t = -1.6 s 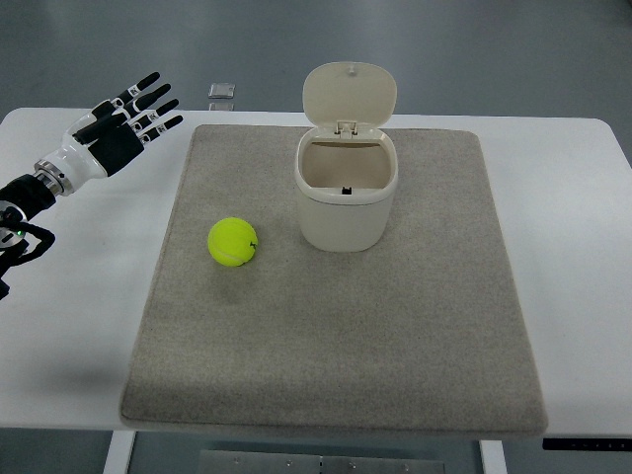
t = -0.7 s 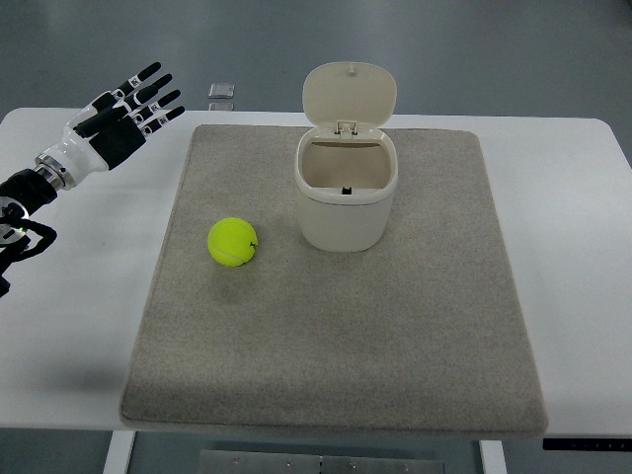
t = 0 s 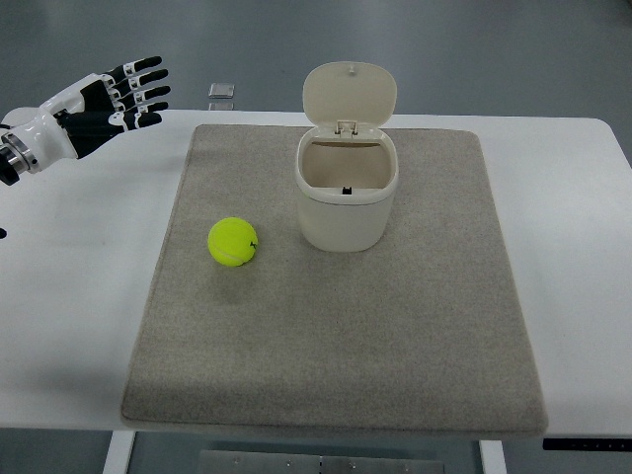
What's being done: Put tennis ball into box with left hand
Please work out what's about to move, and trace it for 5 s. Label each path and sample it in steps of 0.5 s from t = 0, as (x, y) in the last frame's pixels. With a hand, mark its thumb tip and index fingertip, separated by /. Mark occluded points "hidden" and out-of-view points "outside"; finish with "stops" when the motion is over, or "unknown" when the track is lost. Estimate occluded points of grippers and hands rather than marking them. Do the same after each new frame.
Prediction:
yellow tennis ball: (233, 242) (233, 242) (233, 242) (233, 242) (233, 242) (234, 241) (223, 221) (215, 191) (233, 162) (300, 160) (322, 156)
black and white robot hand: (160, 118)/(160, 59) (166, 167)/(182, 95) (174, 214)/(209, 137) (187, 257)/(246, 194) (201, 270)/(262, 221) (215, 267)/(266, 233) (210, 247)/(256, 218) (204, 219)/(250, 188) (222, 195)/(275, 159) (284, 192)/(342, 160) (305, 185)/(358, 156)

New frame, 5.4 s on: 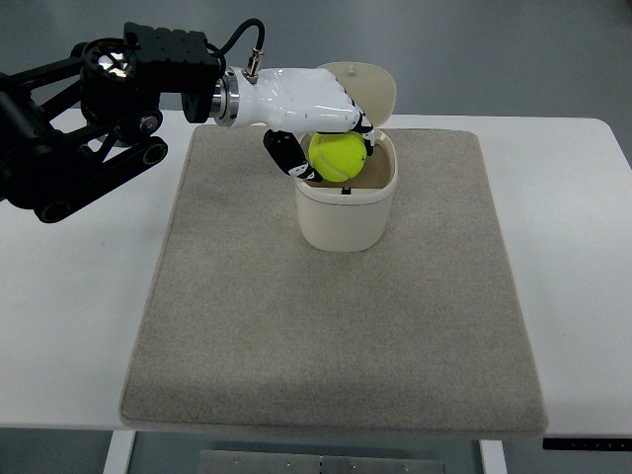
yellow tennis ball: (338, 154) (337, 152) (352, 186) (362, 188) stops
black and white robot hand: (321, 180)/(370, 154) (321, 178)/(370, 152) (316, 182)/(382, 142) (272, 180)/(343, 99) (219, 156)/(275, 77) (164, 126)/(200, 60) (138, 111)/(163, 55) (148, 116)/(181, 70) (142, 126)/(179, 79) stops

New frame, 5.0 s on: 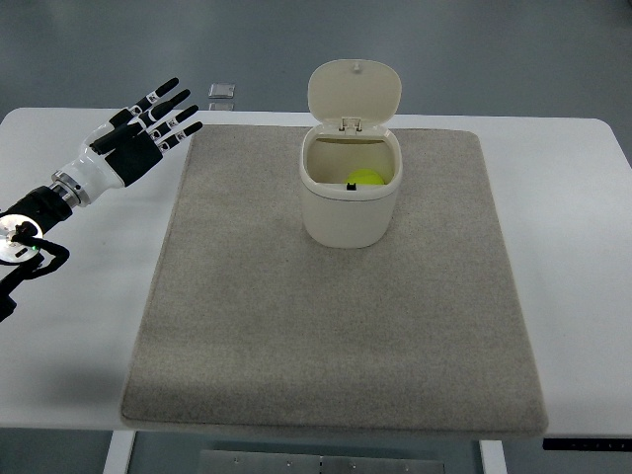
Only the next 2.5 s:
black and white robot hand: (140, 126)/(177, 80) (144, 126)/(181, 79) (153, 120)/(188, 72) (156, 113)/(191, 66) (154, 109)/(189, 62) (152, 108)/(187, 60)

